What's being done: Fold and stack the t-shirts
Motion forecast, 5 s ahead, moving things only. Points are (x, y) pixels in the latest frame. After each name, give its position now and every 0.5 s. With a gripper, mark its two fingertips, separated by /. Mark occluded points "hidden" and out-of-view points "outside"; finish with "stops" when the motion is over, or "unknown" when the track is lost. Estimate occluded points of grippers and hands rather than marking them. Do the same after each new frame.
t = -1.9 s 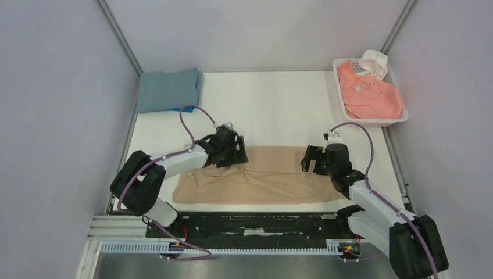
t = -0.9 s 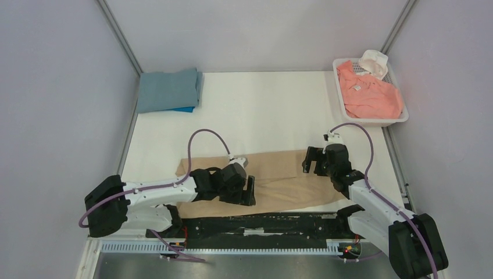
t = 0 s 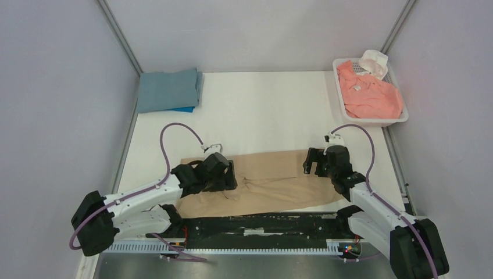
tan t-shirt: (258, 183) (258, 183) (264, 168) (269, 152) (275, 137) stops
robot's left gripper: (218, 185)/(236, 184) (224, 199)/(241, 200) (218, 182)/(234, 176) (257, 108)/(270, 99) (277, 95)/(283, 83) (277, 94)/(284, 83) (277, 113)/(292, 110) (259, 189)/(274, 190) (259, 193)/(274, 198) (237, 201)/(250, 203) (248, 200)/(248, 200)
robot's right gripper: (304, 164)/(324, 165) (305, 164)/(325, 166) (303, 165)/(324, 166) (291, 167)/(310, 166) (269, 207)/(278, 193) (270, 196)/(281, 180) (289, 178)/(310, 173) (291, 183)/(312, 181) (289, 189)/(309, 186) (290, 196)/(307, 192) (291, 198)/(301, 195)

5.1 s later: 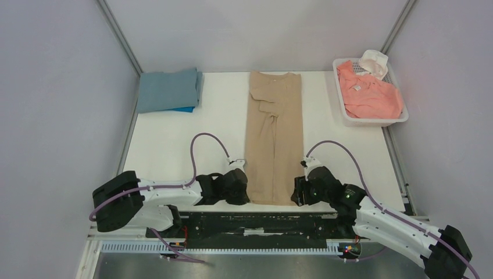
tan t-shirt: (275, 139) (274, 139) (275, 127) (275, 117) (275, 115) (275, 114) (275, 114) (275, 114) (275, 114) (276, 119) (269, 141)
robot's left gripper: (248, 200)/(248, 200) (247, 200)/(247, 200) (254, 164)/(254, 164) (256, 127)/(256, 127) (254, 118)/(254, 118) (249, 114)/(263, 112) (234, 141)/(249, 139) (238, 149)/(248, 147) (247, 150)/(250, 150) (249, 152)/(249, 152) (242, 186)/(242, 186)
robot's right gripper: (291, 199)/(302, 196) (297, 199)/(297, 199) (295, 168)/(295, 168) (298, 133)/(299, 133) (298, 122)/(299, 122) (291, 113)/(307, 114) (293, 138)/(313, 139) (294, 143)/(311, 147) (296, 151)/(305, 153) (297, 158)/(297, 159) (287, 184)/(288, 184)

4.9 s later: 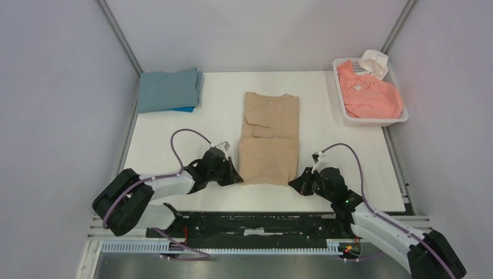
tan t-shirt: (270, 139) (262, 149) (262, 137) (262, 126) (262, 122) (261, 117) (260, 113) (260, 114) (259, 122) (259, 159) (259, 159)
robot's left gripper: (242, 180)/(242, 180) (237, 192)/(237, 192) (243, 158)/(243, 158) (235, 119)/(235, 119) (237, 101)/(237, 101) (236, 96)/(236, 96) (228, 96)/(238, 87) (239, 94)/(250, 85) (240, 102)/(249, 93) (231, 137)/(242, 128) (218, 150)/(232, 142)
robot's right gripper: (289, 183)/(289, 183) (286, 188)/(287, 188) (286, 166)/(286, 166) (289, 125)/(289, 125) (284, 103)/(284, 103) (283, 96)/(283, 96) (276, 92)/(288, 94) (261, 90)/(272, 91) (265, 102)/(278, 105) (268, 142)/(284, 141) (287, 137)/(306, 135)

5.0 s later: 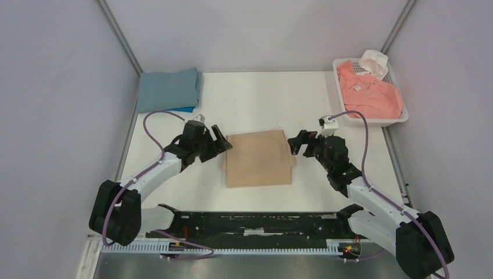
tan t-shirt: (259, 159) (259, 159) (268, 156) (272, 149) (234, 119) (200, 91) (187, 70) (186, 76) (176, 83) (166, 88) (165, 88)
robot's left gripper: (217, 154)/(231, 146) (225, 162)/(239, 156) (242, 155)/(248, 153) (248, 143)/(248, 143) (213, 107)/(213, 107) (188, 75)/(188, 75) (176, 48)/(176, 48) (176, 58)/(176, 58) (159, 65)/(159, 65) (148, 76)/(164, 71) (188, 100)/(204, 93)
robot's right gripper: (289, 139)/(308, 138) (294, 146)/(314, 146) (297, 148)/(318, 148) (302, 144)/(324, 145) (307, 146)/(329, 149) (310, 148)/(332, 151) (316, 146)/(339, 151) (317, 147)/(340, 152) (319, 147)/(341, 152) (316, 144)/(338, 149) (309, 148)/(331, 150)

